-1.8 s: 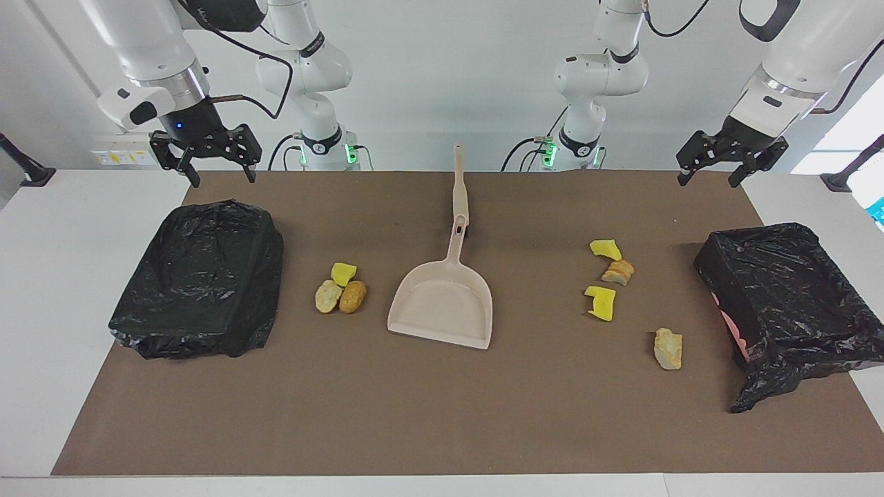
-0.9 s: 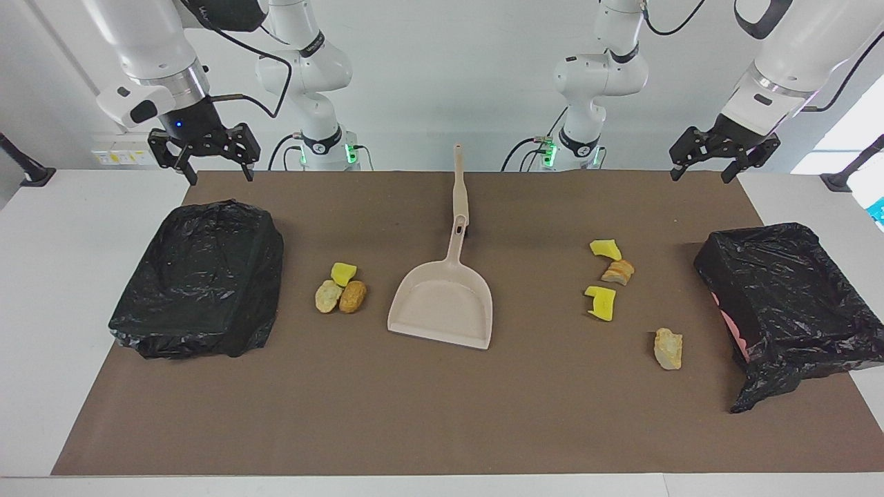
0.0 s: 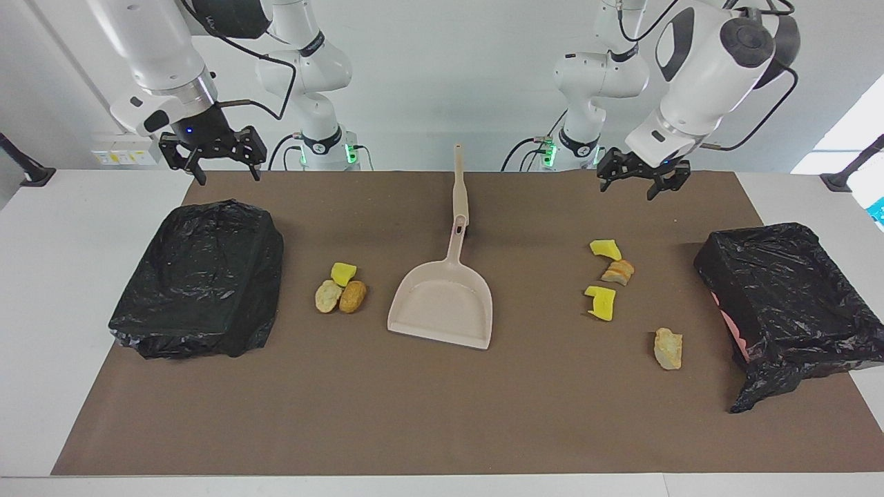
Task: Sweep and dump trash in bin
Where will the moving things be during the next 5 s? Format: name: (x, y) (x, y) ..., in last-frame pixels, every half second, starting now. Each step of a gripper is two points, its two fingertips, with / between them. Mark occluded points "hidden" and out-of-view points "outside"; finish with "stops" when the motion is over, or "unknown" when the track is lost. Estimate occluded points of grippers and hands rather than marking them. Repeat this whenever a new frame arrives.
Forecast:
beige dustpan: (442, 297) (442, 297) (442, 297) (442, 297) (442, 297) (442, 297) (442, 297) (441, 296) (449, 294) (447, 284) (440, 274)
beige hand brush with black bristles: (460, 195) (460, 195) (460, 195) (460, 195) (460, 195) (463, 195) (474, 198) (499, 214) (537, 242) (592, 282) (650, 311)
robot's left gripper: (607, 188)/(650, 196) (532, 195)/(571, 202) (471, 180)/(505, 186) (446, 168)/(477, 173) (449, 171)/(471, 173) (457, 173)/(465, 174) (469, 175)/(477, 176) (493, 191)/(502, 191) (527, 212)/(536, 212) (568, 253)/(579, 252) (636, 274)/(647, 274)
robot's right gripper: (205, 181)/(256, 178) (222, 198)/(271, 193) (257, 228)/(303, 223) (317, 238)/(359, 238) (388, 245)/(427, 248) (437, 252)/(474, 255) (434, 249)/(469, 254) (443, 249)/(461, 251) (445, 248)/(457, 248) (419, 245)/(431, 240) (391, 244)/(399, 235)

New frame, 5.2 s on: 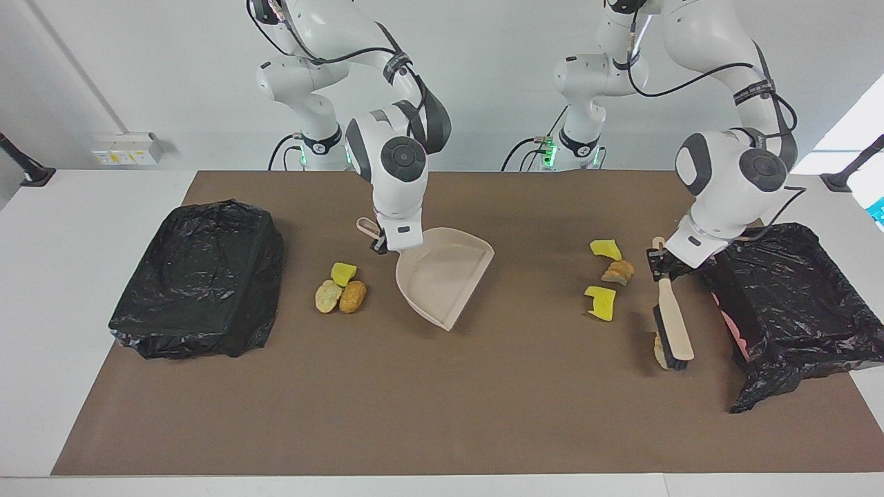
beige dustpan: (438, 271) (455, 266) (459, 264) (458, 264) (457, 264) (457, 264) (457, 264) (458, 257) stops
beige hand brush with black bristles: (670, 315) (681, 320) (618, 307) (540, 280) (495, 251) (533, 242) (596, 236) (616, 232) (601, 245) (558, 252) (542, 258)
yellow sponge piece: (605, 248) (605, 248) (603, 248) (601, 246) (601, 249) (601, 250) (601, 250) (601, 250) (584, 259) (540, 263) (521, 260)
L-shaped yellow sponge piece: (601, 301) (601, 301) (592, 298) (520, 271) (475, 250) (467, 246) (467, 245) (468, 237) stops
golden croissant piece: (617, 272) (617, 272) (616, 272) (617, 272) (617, 272) (617, 272) (617, 272) (617, 272) (596, 285) (539, 294) (512, 294)
pale bread piece: (668, 349) (665, 349) (602, 332) (526, 303) (471, 283) (463, 279) (464, 278) (467, 270) stops
robot's left gripper: (658, 278)/(669, 279) (670, 288)/(680, 289) (616, 275)/(626, 277) (535, 246)/(544, 248) (488, 220)/(496, 222) (521, 209)/(530, 209) (567, 218)/(574, 212) (594, 205)/(601, 199) (582, 222)/(590, 220) (543, 227)/(552, 227) (549, 234)/(558, 235)
robot's right gripper: (388, 248)/(395, 238) (407, 248)/(413, 238) (411, 247)/(417, 237) (414, 241)/(420, 232) stops

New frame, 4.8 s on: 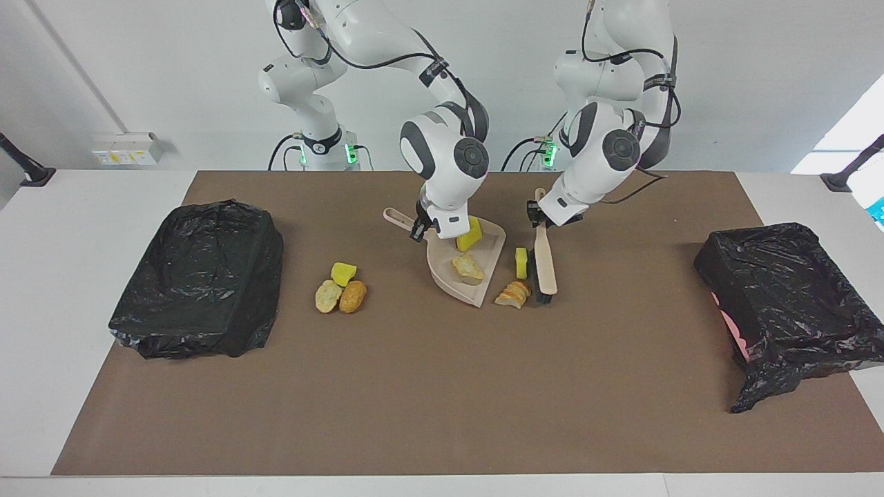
beige dustpan: (460, 255) (460, 255) (460, 255) (460, 255) (459, 254) (459, 253) (459, 253) (457, 255) (411, 264) (311, 262) (201, 250)
beige hand brush with black bristles: (543, 254) (539, 265) (515, 254) (515, 240) (544, 234) (513, 226) (518, 232) (534, 239) (524, 234) (499, 217) (489, 208)
yellow sponge piece: (521, 262) (522, 257) (518, 245) (510, 239) (510, 239) (488, 232) (478, 233) (473, 237) (433, 244) (340, 241) (233, 228)
L-shaped yellow sponge piece: (468, 233) (468, 233) (468, 233) (468, 233) (468, 232) (463, 235) (461, 238) (459, 242) (411, 245) (316, 239) (206, 226)
golden croissant piece: (512, 294) (511, 294) (489, 283) (471, 274) (472, 272) (475, 271) (474, 272) (470, 277) (416, 286) (309, 285) (199, 271)
pale bread piece: (468, 269) (468, 269) (458, 261) (450, 254) (449, 254) (450, 254) (449, 256) (444, 259) (392, 264) (291, 259) (180, 246)
robot's left gripper: (536, 226)/(545, 227) (548, 244)/(558, 245) (506, 224)/(515, 226) (504, 207)/(513, 209) (532, 204)/(540, 204) (510, 199)/(519, 200) (489, 195)/(498, 196) (524, 213)/(532, 213) (515, 210)/(523, 209) (477, 189)/(486, 188) (478, 192)/(498, 190)
robot's right gripper: (414, 236)/(419, 227) (414, 236)/(419, 227) (414, 236)/(419, 226) (414, 235)/(419, 226) (414, 236)/(419, 226) (413, 240)/(417, 230) (413, 240)/(417, 230) (413, 239)/(418, 230) (365, 238)/(374, 228) (261, 229)/(273, 219) (144, 214)/(156, 205)

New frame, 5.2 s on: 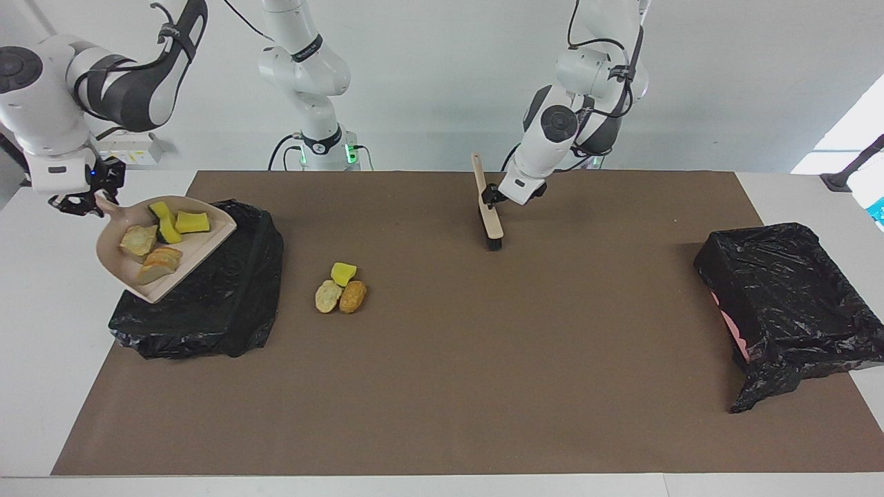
beige dustpan: (160, 244) (147, 250) (150, 249) (150, 250) (146, 244) (132, 225) (130, 213) (184, 213) (290, 248) (393, 286) (451, 331)
L-shaped yellow sponge piece: (164, 221) (149, 230) (163, 235) (187, 235) (201, 243) stops
golden croissant piece: (159, 264) (166, 270) (186, 269) (224, 264) (230, 259) (233, 256) (233, 255) (233, 255) hidden (233, 255) (233, 255)
pale bread piece: (138, 242) (131, 253) (152, 257) (191, 263) (209, 269) stops
robot's left gripper: (489, 206)/(519, 201) (539, 256)/(573, 250) (632, 250)/(669, 252) (663, 225)/(703, 227) (686, 201)/(733, 203) stops
robot's right gripper: (102, 213)/(115, 204) (74, 233)/(81, 221) (82, 244)/(84, 230) (80, 241)/(81, 227) (88, 231)/(90, 216) (68, 197)/(71, 182) (56, 186)/(61, 172) (106, 187)/(116, 176) (246, 206)/(260, 200) (377, 235)/(391, 233) (449, 282)/(463, 282)

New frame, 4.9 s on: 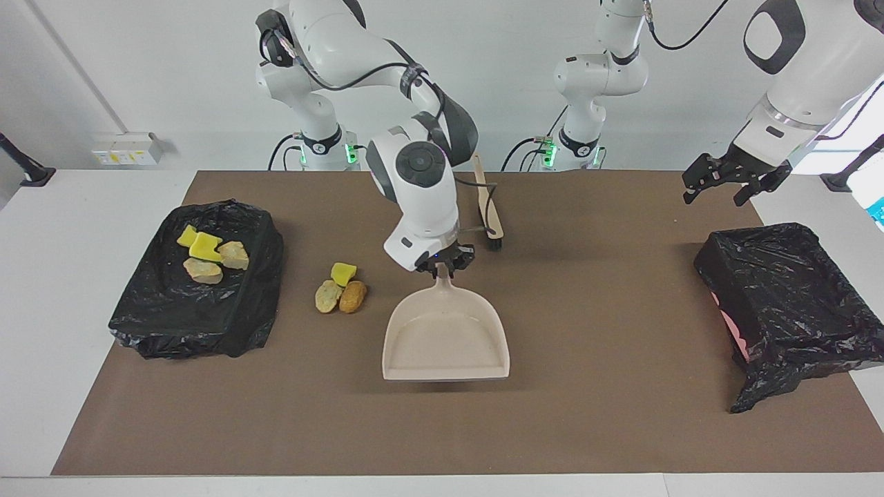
beige dustpan: (445, 330) (479, 334) (492, 342) stops
beige hand brush with black bristles: (489, 208) hidden hidden hidden (489, 208) (489, 208) (489, 208) (489, 208) (489, 208) (488, 208) (459, 207)
robot's left gripper: (690, 200)/(736, 202) (690, 200)/(736, 202) (690, 200)/(736, 202) (690, 200)/(736, 202) (690, 200)/(736, 202) (690, 200)/(736, 202) (690, 200)/(736, 202) (690, 200)/(736, 202) (679, 208)/(726, 211) (633, 230)/(679, 237) (556, 278)/(598, 286)
robot's right gripper: (436, 276)/(450, 275) (477, 285)/(490, 284) (477, 291)/(491, 289) (468, 287)/(503, 284) (452, 247)/(492, 243) (457, 181)/(494, 174) (461, 169)/(493, 162) (461, 180)/(492, 174) (468, 184)/(490, 180) (476, 184)/(484, 182) (457, 176)/(466, 175)

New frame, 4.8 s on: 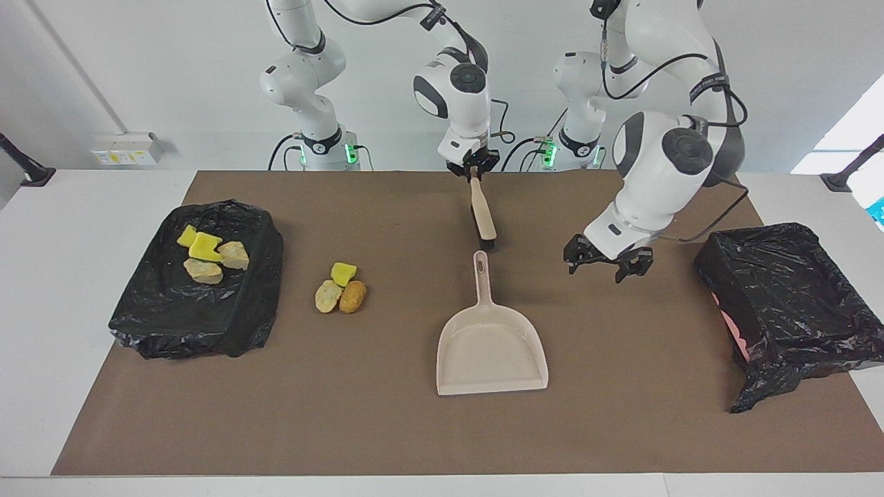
beige dustpan: (490, 345) (490, 345) (490, 345) (490, 345) (501, 349) (520, 353) (540, 339) (545, 335) (549, 331) (554, 328) (548, 307)
beige hand brush with black bristles: (482, 207) (414, 208) (335, 225) (296, 253) (318, 264) (354, 262) (356, 259) (354, 255) (353, 250) stops
yellow sponge piece: (343, 273) (343, 273) (343, 273) (343, 273) (355, 270) (378, 264) stops
pale yellow potato piece: (327, 295) (327, 295) (327, 295) (327, 295) (344, 292) (372, 287) stops
brown potato: (352, 295) (352, 295) (352, 295) (352, 295) (367, 294) (392, 291) stops
robot's left gripper: (574, 270)/(617, 278) (542, 277)/(584, 284) (488, 277)/(528, 278) (458, 277)/(496, 277) (471, 285)/(485, 284) (501, 289)/(514, 288) (560, 273)/(573, 278) (579, 273)/(591, 280) (579, 273)/(591, 280) (591, 274)/(602, 283) (600, 265)/(608, 276)
robot's right gripper: (470, 181)/(479, 180) (417, 169)/(427, 169) (343, 190)/(354, 191) (287, 219)/(297, 220) (302, 235)/(313, 236) (351, 229)/(361, 229) (356, 223)/(366, 224) (349, 207)/(358, 210) (357, 212)/(366, 215) stops

